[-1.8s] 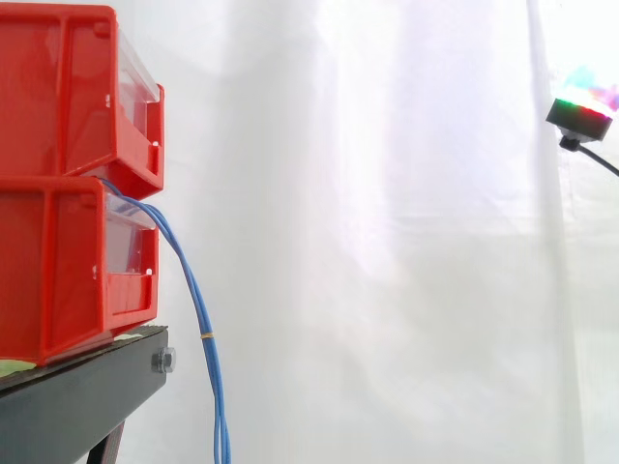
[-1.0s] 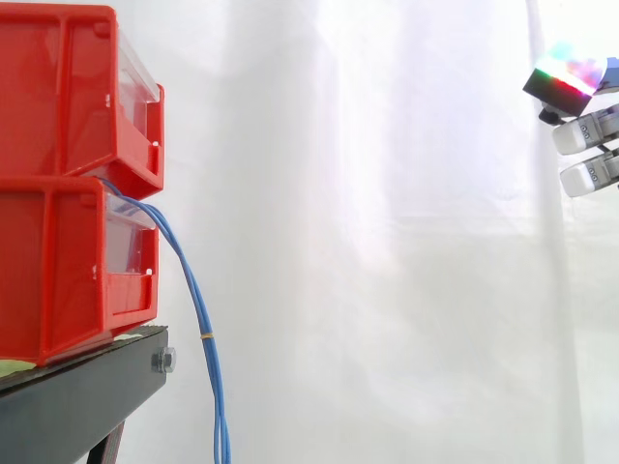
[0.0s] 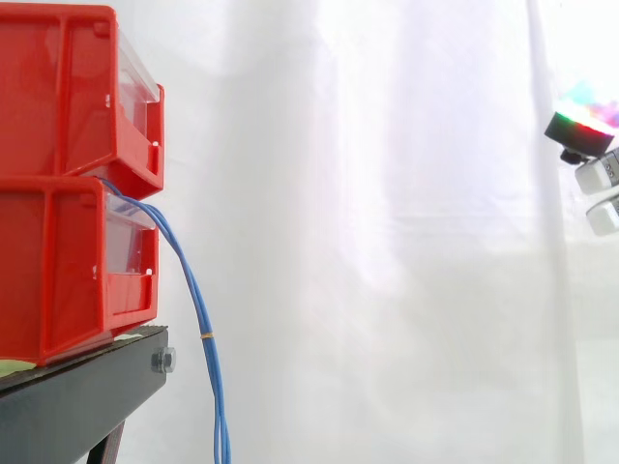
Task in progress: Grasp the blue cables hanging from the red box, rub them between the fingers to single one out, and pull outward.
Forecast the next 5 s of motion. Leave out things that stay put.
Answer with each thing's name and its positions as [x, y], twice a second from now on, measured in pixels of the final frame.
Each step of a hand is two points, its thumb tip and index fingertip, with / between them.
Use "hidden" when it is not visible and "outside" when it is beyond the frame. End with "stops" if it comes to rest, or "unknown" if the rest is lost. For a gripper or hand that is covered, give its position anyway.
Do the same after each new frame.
five-fingered robot hand: [617, 68]/[589, 93] [617, 105]/[543, 149] [604, 147]/[489, 207] [535, 198]/[418, 263] [493, 282]/[399, 342] [403, 346]/[319, 399] [363, 373]/[297, 419] [322, 407]/[265, 436] [282, 443]/[231, 454] [254, 456]/[207, 461] [245, 437]/[196, 454]

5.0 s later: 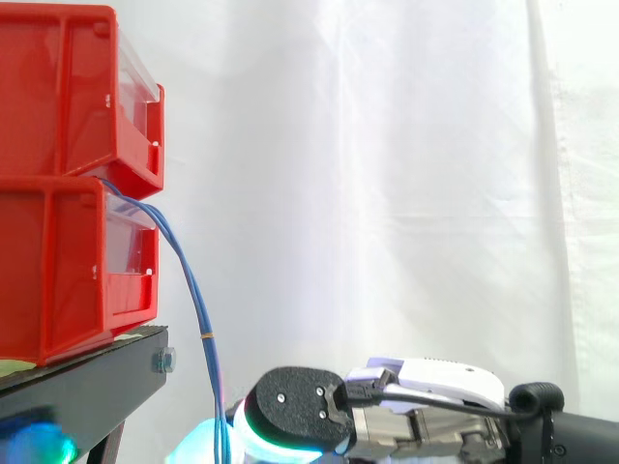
blue cable bundle: [198, 302] [198, 302] [200, 302] [203, 301] [203, 301] [202, 301] [206, 300] [215, 296] [225, 292] [234, 288] [256, 280]
five-fingered robot hand: [245, 437]/[196, 454] [229, 415]/[180, 436] [225, 414]/[178, 432] [226, 404]/[182, 423] [220, 365]/[181, 397] [213, 333]/[179, 376] [217, 354]/[187, 389] [228, 333]/[199, 367] [238, 312]/[211, 345] [249, 297]/[222, 328] [262, 279]/[238, 308]

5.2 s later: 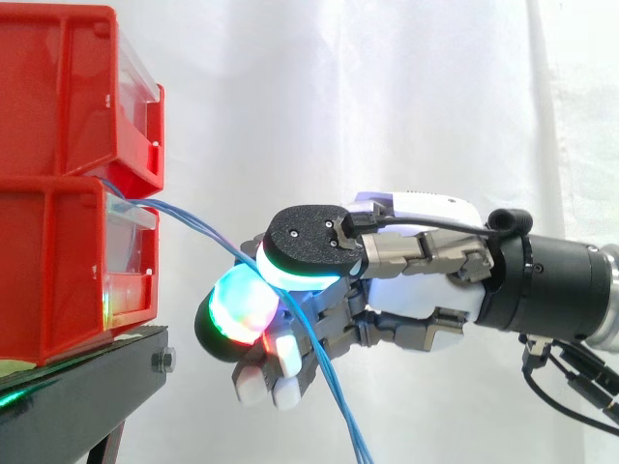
blue cable bundle: [268, 276] [313, 240] [319, 237] [326, 234] [326, 226] [331, 224] [334, 221] [336, 219] [341, 212] [341, 201] [340, 198]
five-fingered robot hand: [268, 270]/[246, 297] [302, 218]/[282, 246] [313, 221]/[295, 244] [324, 224]/[307, 242] [336, 240]/[304, 234] [328, 204]/[306, 231] [335, 215]/[310, 228] [346, 236]/[314, 225] [344, 198]/[313, 215] [332, 183]/[315, 204] [333, 180]/[318, 201]

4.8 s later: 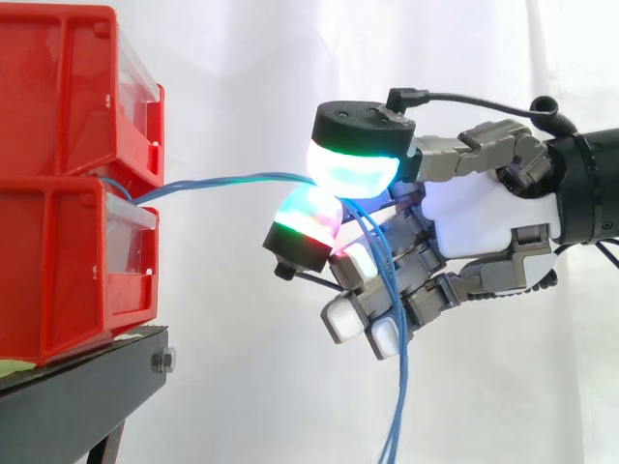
blue cable bundle: [339, 197] [342, 199] [344, 201] [345, 200] [342, 196] [339, 192] [350, 194] [351, 200] [354, 198] [353, 196] [346, 196]
five-fingered robot hand: [333, 182]/[317, 200] [333, 177]/[319, 203] [334, 173]/[320, 206] [336, 174]/[321, 206] [340, 182]/[322, 202] [344, 190]/[322, 197] [343, 172]/[324, 201] [330, 177]/[327, 205] [335, 175]/[328, 201] [340, 176]/[328, 200] [346, 180]/[326, 200]

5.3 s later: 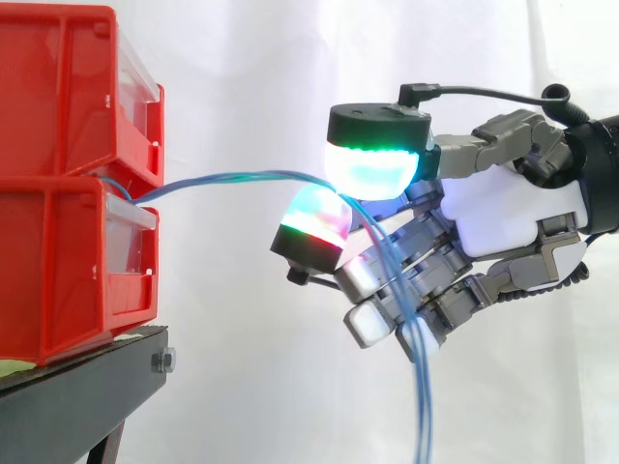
blue cable bundle: [342, 196] [352, 189] [351, 190] [344, 188] [355, 188] [361, 183] [357, 171] stops
five-fingered robot hand: [349, 183]/[324, 198] [358, 170]/[325, 192] [366, 189]/[330, 195] [377, 212]/[330, 195] [368, 169]/[331, 192] [366, 165]/[336, 188] [361, 157]/[343, 177] [360, 156]/[343, 176] [360, 156]/[343, 176] [360, 154]/[342, 175] [356, 141]/[340, 176]

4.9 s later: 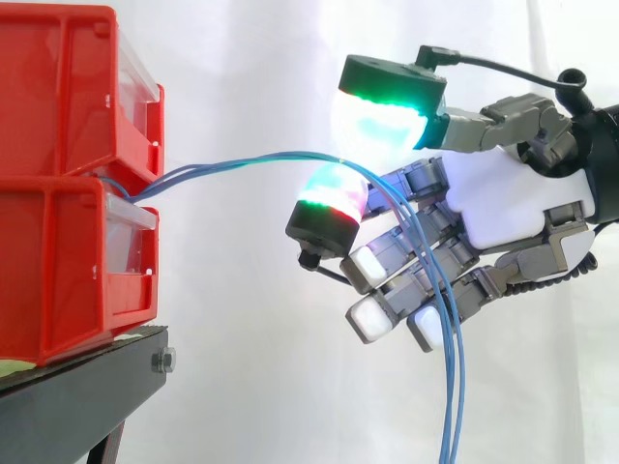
blue cable bundle: [359, 169] [362, 169] [360, 164] [353, 159] [359, 159] [354, 155] stops
five-fingered robot hand: [356, 141]/[339, 176] [356, 138]/[340, 175] [359, 148]/[343, 171] [361, 147]/[343, 164] [362, 135]/[341, 164] [357, 134]/[340, 163] [354, 137]/[340, 159] [355, 138]/[339, 157] [359, 138]/[339, 157] [366, 145]/[340, 157] [378, 162]/[340, 157]

